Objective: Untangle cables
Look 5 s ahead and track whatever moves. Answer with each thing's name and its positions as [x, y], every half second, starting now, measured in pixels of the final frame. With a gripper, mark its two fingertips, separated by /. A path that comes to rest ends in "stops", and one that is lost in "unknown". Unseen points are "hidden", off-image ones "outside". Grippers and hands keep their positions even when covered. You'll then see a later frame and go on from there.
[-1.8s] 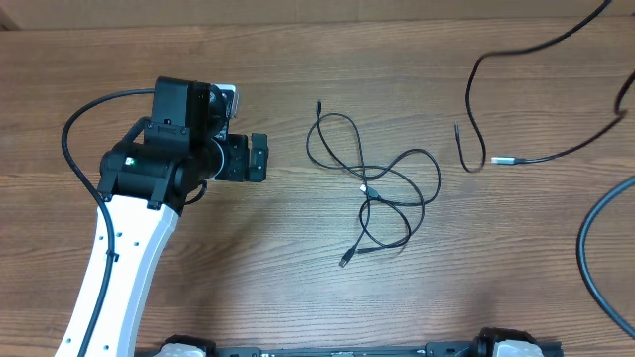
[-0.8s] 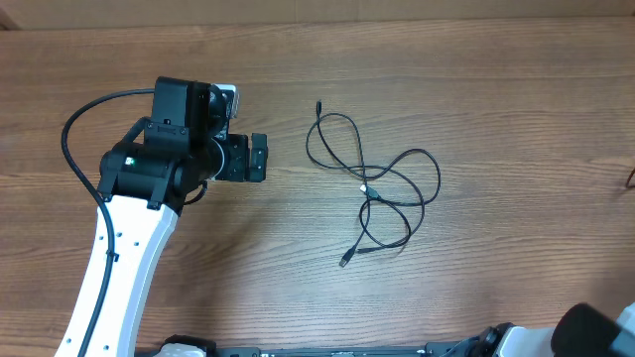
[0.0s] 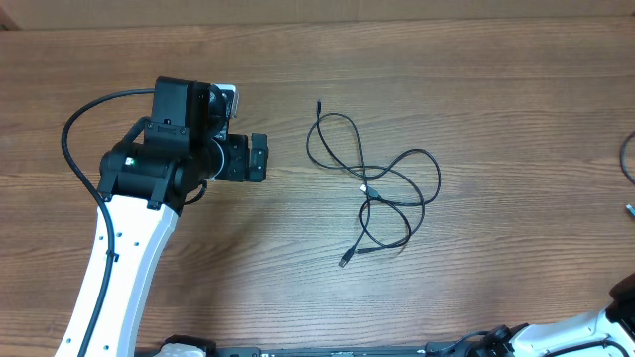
black cable with silver plug: [628, 165] [626, 170] [626, 170] [626, 170] [612, 171] [603, 173] stops
robot's right gripper: outside outside outside outside outside outside [524, 57]/[574, 76] [443, 128]/[487, 139] [377, 190]/[418, 188] [347, 221]/[386, 215] [349, 236]/[387, 232]

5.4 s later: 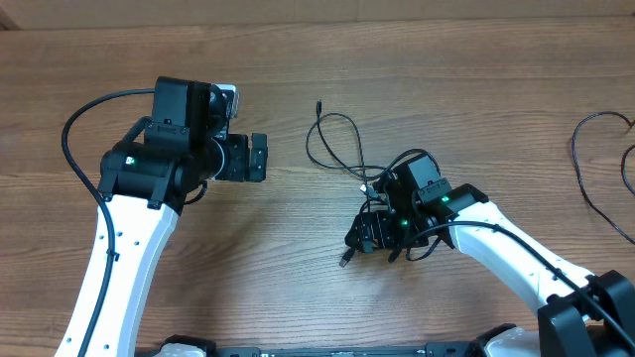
short black USB cable: [381, 182] [377, 187] [369, 196] [364, 185] [355, 178] [350, 180] [350, 180] [350, 180] [350, 180] [350, 182] [349, 186]
robot's right gripper: [350, 243]/[388, 239] [332, 261]/[364, 250] [338, 260]/[338, 260] [343, 223]/[343, 223] [382, 56]/[382, 56] [450, 15]/[461, 13] [383, 74]/[436, 70] [378, 119]/[425, 110] [373, 125]/[417, 115] [352, 158]/[390, 146] [345, 178]/[379, 161]

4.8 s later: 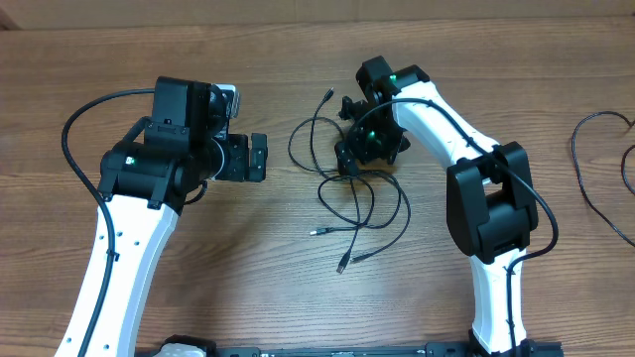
robot's right gripper: [344, 172]/[379, 156] [339, 175]/[370, 154] [342, 175]/[366, 154] [340, 178]/[361, 157] [341, 178]/[357, 160] [332, 178]/[353, 155] [326, 175]/[346, 154] [340, 167]/[360, 147] [346, 167]/[362, 150] [356, 161]/[358, 159] [363, 170]/[363, 170]

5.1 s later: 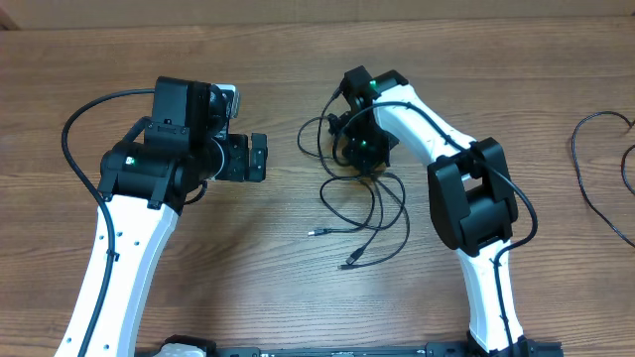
long black USB cable: [359, 183] [381, 153] [403, 122] [432, 90] [470, 56] [475, 57] [530, 108] [554, 115] [562, 114] [549, 108] [550, 110]
short black USB cable: [354, 184] [358, 181] [361, 178] [365, 174] [369, 168] stops
robot's right gripper: [366, 168]/[366, 168] [387, 86]/[387, 86] outside outside outside outside outside outside outside [601, 6]/[601, 6] [561, 40]/[589, 44]

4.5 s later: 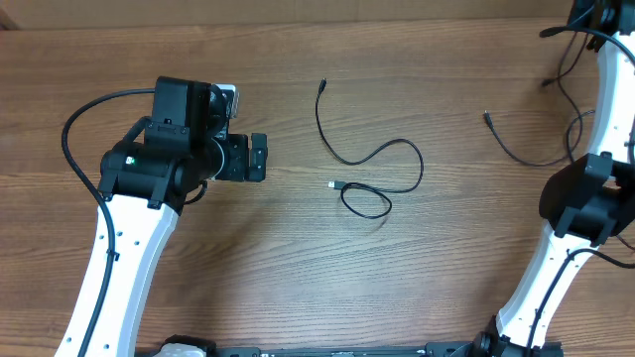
robot's right gripper: [601, 6]/[601, 6] [561, 40]/[589, 44] [525, 68]/[569, 76] [494, 83]/[532, 100] [431, 86]/[463, 104] [378, 125]/[423, 130] [380, 187]/[427, 191] [359, 215]/[404, 222] [359, 219]/[388, 228] [357, 208]/[383, 219] [375, 215]/[375, 215]

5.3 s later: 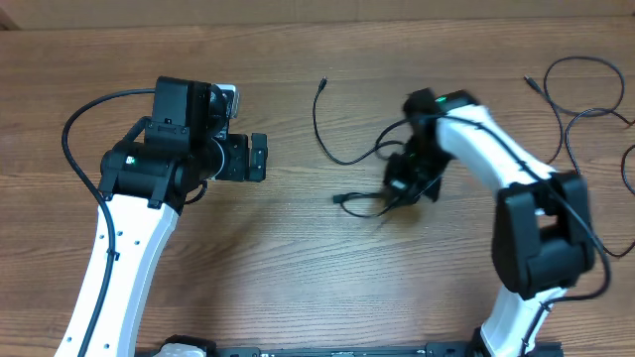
short black USB cable: [370, 165] [409, 129] [496, 142] [562, 208] [569, 228] [573, 237] [573, 239] [575, 242] stops
robot's right gripper: [390, 206]/[391, 206] [486, 116]/[486, 116] outside outside outside outside outside outside outside [617, 97]/outside [489, 85]/[536, 109]

